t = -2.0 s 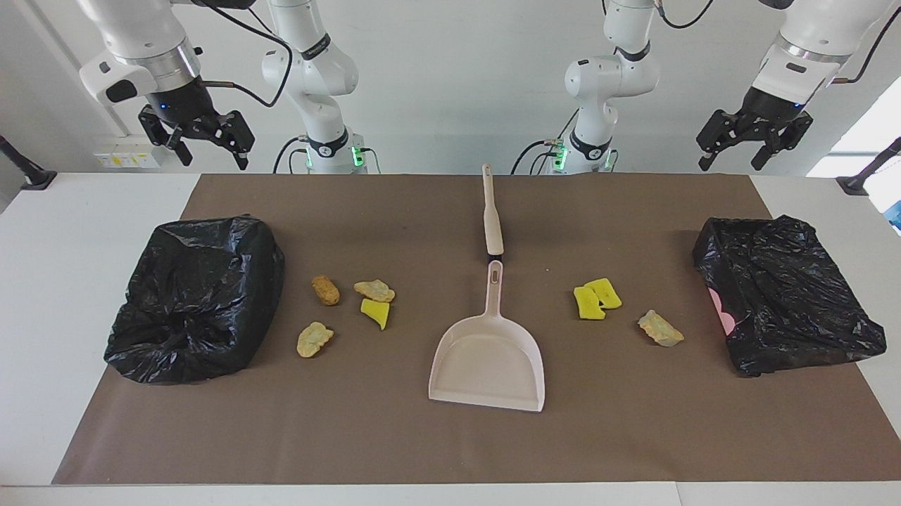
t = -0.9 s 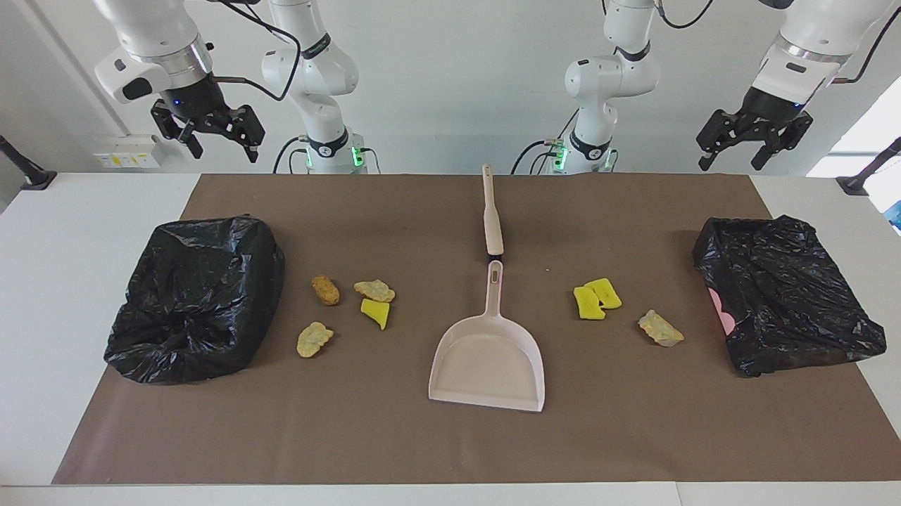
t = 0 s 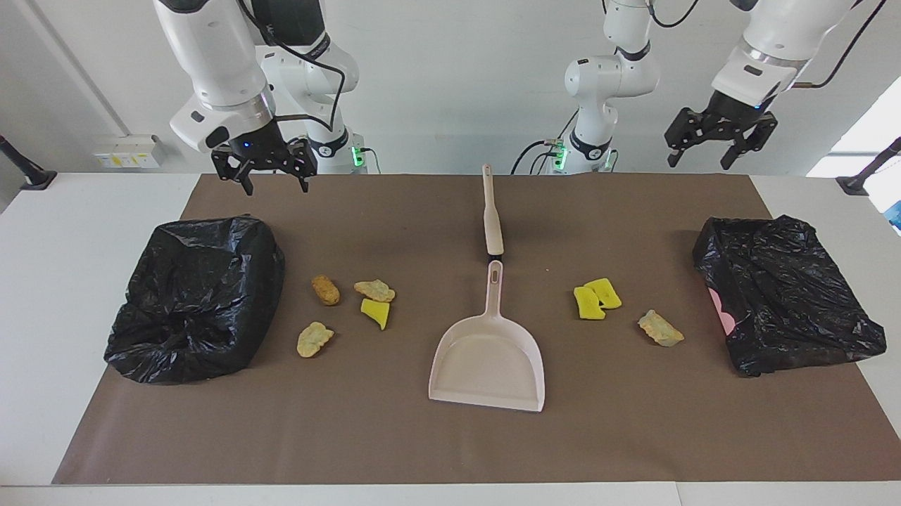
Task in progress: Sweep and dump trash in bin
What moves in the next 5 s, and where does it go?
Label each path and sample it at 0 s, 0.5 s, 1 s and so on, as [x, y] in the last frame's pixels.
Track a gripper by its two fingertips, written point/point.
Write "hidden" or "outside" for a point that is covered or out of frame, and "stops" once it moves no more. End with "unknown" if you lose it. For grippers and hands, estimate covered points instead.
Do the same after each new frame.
pale pink dustpan: [489, 357] [489, 357] [489, 357] [489, 357] [489, 357] [488, 357] [481, 360] [465, 358] [462, 321] [475, 288] [484, 281]
beige hand brush with black bristles: [491, 218] [491, 218] [491, 218] [491, 218] hidden hidden hidden hidden [618, 245] [714, 291] [704, 328]
robot's left gripper: [676, 164]/[725, 165] [593, 153]/[636, 159] [540, 147]/[577, 154] [501, 161]/[534, 167] [478, 184]/[510, 187] [480, 189]/[504, 191] [491, 185]/[500, 186] [517, 187]/[526, 188] [611, 200]/[621, 201] [708, 263]/[721, 264] [687, 282]/[698, 282]
robot's right gripper: [251, 191]/[302, 188] [319, 230]/[367, 228] [394, 263]/[437, 263] [450, 272]/[490, 276] [463, 290]/[502, 294] [472, 295]/[493, 298] [471, 301]/[485, 303] [436, 288]/[452, 287] [422, 264]/[435, 258] [417, 254]/[425, 244] [431, 261]/[434, 251]

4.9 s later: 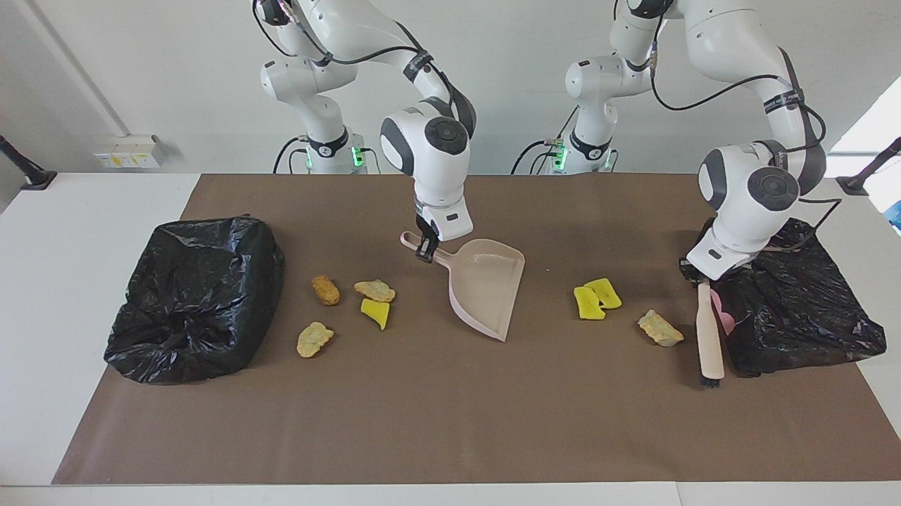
pale pink dustpan: [483, 282] [487, 276] [491, 274] [490, 275] [483, 276] [473, 271] [475, 260] [475, 257] [467, 259] [457, 263] [436, 266]
beige hand brush with black bristles: [708, 330] [685, 320] [623, 298] [540, 267] [548, 254] [585, 227] [568, 209] [547, 211] [524, 230] [512, 245] [517, 251]
yellow sponge piece: [587, 304] [584, 303] [561, 297] [505, 284] [490, 283] [481, 279] [482, 265] [483, 262] [469, 267] [456, 273] [438, 276]
yellow sponge piece: [604, 292] [599, 291] [573, 277] [525, 230] [523, 234] [521, 234] [519, 229] [518, 229] [498, 241] [481, 252] [465, 254]
beige bread chunk: [660, 329] [650, 325] [597, 302] [523, 261] [509, 261] [498, 255] [494, 241] [494, 239] [477, 241] [462, 246] [445, 248]
robot's left gripper: [696, 284]/[708, 285] [656, 269]/[667, 270] [592, 246]/[602, 248] [540, 224]/[549, 227] [548, 219]/[558, 221] [563, 184]/[572, 182] [531, 172]/[540, 170] [509, 184]/[517, 182] [491, 205]/[499, 204] [487, 212]/[496, 211] [519, 208]/[529, 208]
robot's right gripper: [428, 262]/[432, 251] [436, 263]/[439, 253] [437, 264]/[439, 254] [435, 265]/[438, 254] [427, 268]/[430, 257] [418, 268]/[419, 258] [421, 259]/[421, 248] [421, 259]/[420, 248] [411, 263]/[411, 252] [390, 272]/[390, 261] [358, 273]/[358, 261]

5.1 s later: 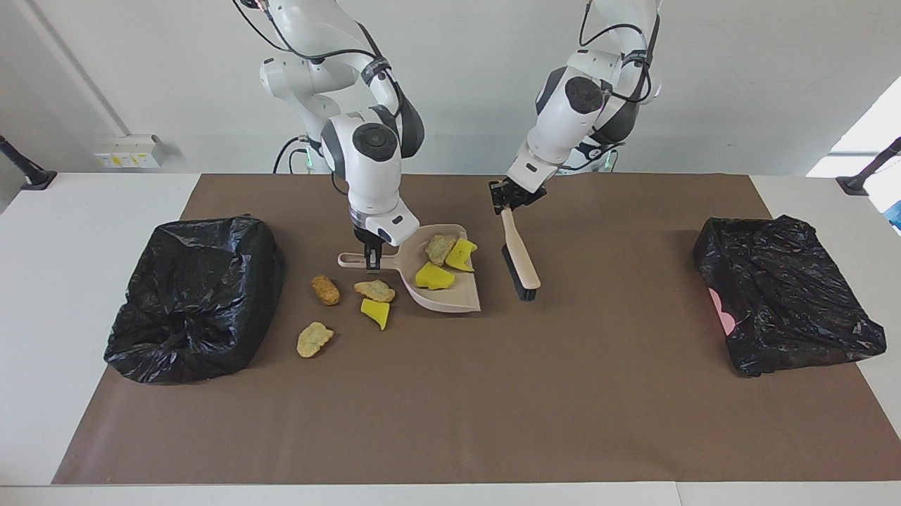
pale pink dustpan: [431, 267] [323, 273] [220, 259] [148, 249] [150, 254] [145, 252] [126, 240] [128, 240] [230, 252] [323, 267] [375, 287]
beige hand brush with black bristles: [518, 253] [517, 219] [491, 218] [479, 215] [473, 216] stops
yellow sponge piece: [434, 277] [326, 285] [219, 271] [151, 262] [175, 271] [193, 271] [209, 274] [211, 282] [205, 285] stops
yellow sponge piece: [460, 254] [363, 260] [261, 248] [195, 243] [214, 255] stops
beige bread chunk: [441, 249] [342, 253] [239, 240] [173, 232] [184, 242] [202, 249] [195, 252] stops
robot's left gripper: [527, 202]/[537, 202] [506, 177]/[516, 176] [473, 186]/[482, 185] [462, 185]/[471, 185] [458, 186]/[467, 186] [452, 190]/[481, 188] [496, 219]/[530, 214] [570, 231]/[607, 229] [635, 222]/[678, 223] [662, 214]/[709, 214] [678, 195]/[727, 195]
robot's right gripper: [345, 272]/[346, 260] [251, 274]/[255, 260] [136, 258]/[142, 245] [58, 245]/[63, 232] [64, 259]/[62, 245] [44, 243]/[41, 229] [28, 234]/[25, 220] [72, 248]/[70, 235] [154, 263]/[152, 251] [248, 265]/[250, 253] [319, 270]/[328, 260]

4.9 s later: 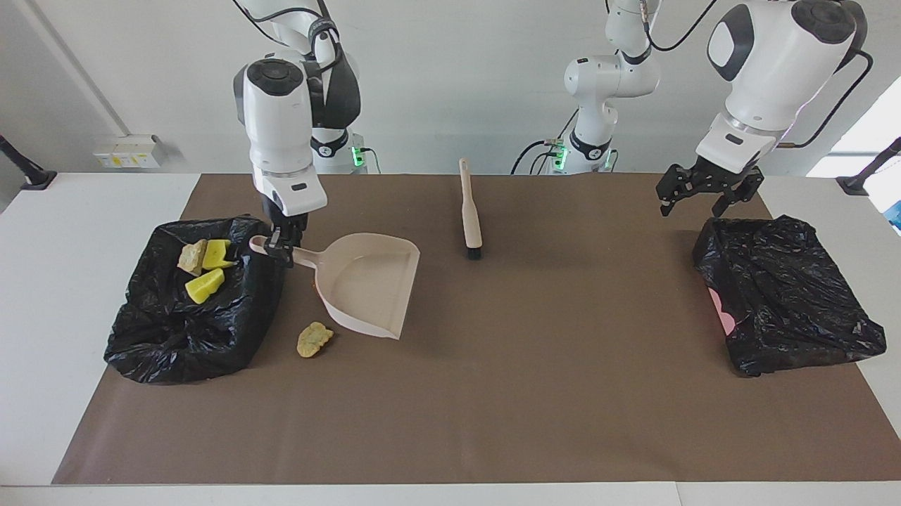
pale pink dustpan: [362, 280] [411, 308] [436, 316] [456, 325] [470, 336] [466, 343] stops
robot's left gripper: [673, 204]/[722, 204] [682, 183]/[731, 183] [685, 169]/[735, 168] [685, 169]/[735, 168] [685, 169]/[735, 168] [691, 179]/[742, 179] [671, 243]/[722, 244] [581, 278]/[628, 279] [493, 275]/[536, 276] [466, 273]/[506, 273] [443, 265]/[480, 265]
robot's right gripper: [303, 268]/[311, 257] [360, 270]/[371, 263] [417, 263]/[430, 259] [457, 272]/[470, 271] [460, 285]/[474, 285] [453, 272]/[491, 273] [456, 225]/[493, 224] [454, 195]/[488, 195] [446, 186]/[477, 186] [456, 187]/[474, 187] [461, 188]/[470, 188]

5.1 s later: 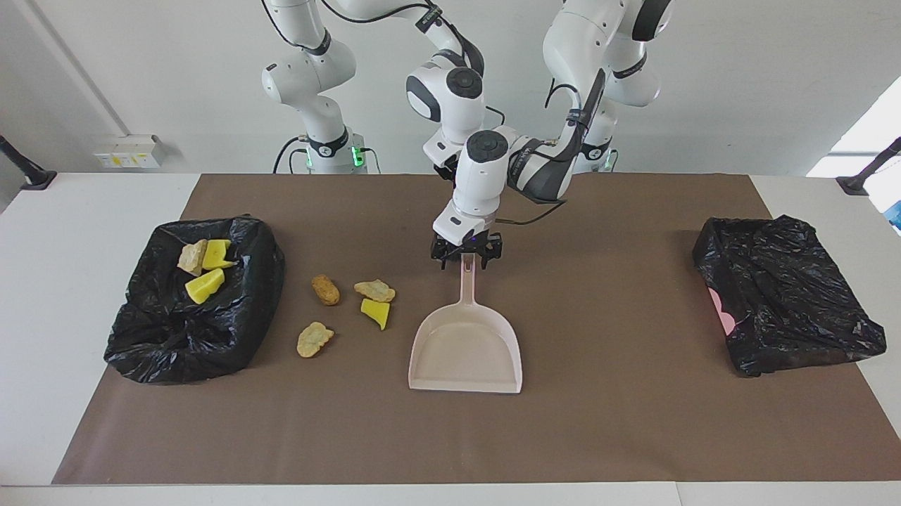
pale pink dustpan: [466, 343] [466, 343] [471, 343] [503, 330] [536, 317] [523, 283] [504, 273] [494, 274] [494, 278] [492, 285] [489, 283]
beige hand brush with black bristles: hidden [403, 229] [396, 232] [348, 260] [298, 289] [333, 291] [377, 281] [418, 270] [439, 263] [372, 276] [331, 261]
brown nugget: [325, 290] [325, 290] [325, 290] [325, 290] [325, 290] [344, 281] [358, 274] stops
tan bread crust piece: [374, 291] [374, 291] [374, 291] [374, 291] [374, 291] [379, 290] [391, 282] [427, 268] [465, 263] [461, 273] [460, 272]
yellow sponge piece: [376, 312] [376, 312] [376, 312] [376, 312] [376, 312] [376, 312] [415, 302] [450, 291] hidden [448, 308] [443, 307]
pale oval bread piece: [314, 339] [314, 339] [314, 339] [313, 338] [313, 337] [361, 333] [407, 332] stops
robot's left gripper: [444, 267]/[481, 267] [454, 275]/[475, 275] [463, 279]/[476, 279] [524, 282]/[538, 286] [588, 257]/[600, 265] [584, 241]/[591, 252] [562, 238]/[568, 248] [553, 240]/[559, 251] [553, 241]/[560, 251] [548, 244]/[556, 254] [548, 247]/[555, 257]
robot's right gripper: [457, 187]/[466, 188] [415, 193]/[424, 195] [372, 208]/[382, 211] [311, 227]/[322, 228] [294, 257]/[305, 258] [319, 259]/[330, 257] [355, 252]/[364, 248] [405, 240]/[414, 235] [420, 230]/[430, 226] [367, 235]/[378, 233] [324, 222]/[334, 222]

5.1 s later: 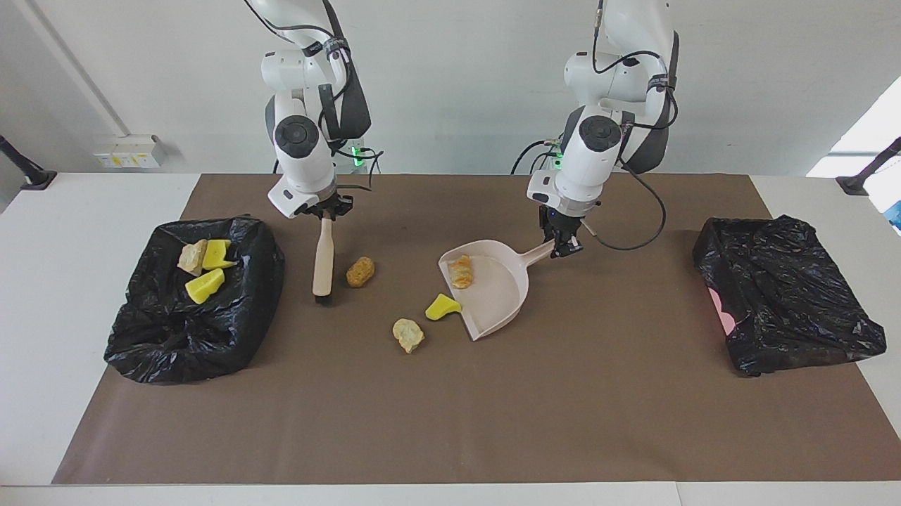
pale pink dustpan: [489, 282] [487, 281] [486, 280] [486, 280] [487, 282] [488, 286] [489, 288] [491, 290] [515, 303] [588, 311] [686, 306]
beige hand brush with black bristles: [324, 256] [347, 252] [392, 249] [437, 250] [402, 281] [393, 310] [447, 294] [447, 282] [416, 275] [429, 253] [469, 229]
brown nugget: [360, 271] [372, 274] [413, 278] [466, 281] [468, 284] [468, 290] [493, 285] [506, 287] [527, 299] [597, 305] [693, 299]
tan bread crust piece: [460, 271] [460, 270] [465, 268] [476, 267] [479, 268] [480, 272] [482, 271] [486, 271] [506, 283] [569, 291] [655, 289]
yellow sponge piece: [442, 306] [440, 306] [451, 307] [471, 309] [479, 312] [486, 318] [500, 316] [508, 318] [535, 333] [616, 340] [723, 334]
pale oval bread piece: [407, 335] [407, 335] [407, 335] [407, 335] [408, 335] [415, 333] [469, 302] [488, 296] [505, 317] [582, 329] [687, 329]
robot's left gripper: [547, 246]/[553, 256] [545, 246]/[552, 256] [545, 246]/[552, 256] [545, 246]/[552, 256] [545, 246]/[551, 256] [543, 246]/[551, 255] [543, 246]/[551, 255] [542, 246]/[551, 255] [569, 255]/[579, 263] [634, 249]/[648, 256] [724, 231]/[739, 237]
robot's right gripper: [323, 216]/[333, 217] [353, 211]/[363, 212] [397, 222]/[407, 222] [441, 214]/[451, 212] [395, 236]/[406, 235] [354, 279]/[365, 277] [418, 263]/[427, 259] [424, 251]/[433, 247] [380, 238]/[391, 234] [415, 210]/[426, 208] [464, 192]/[474, 191]

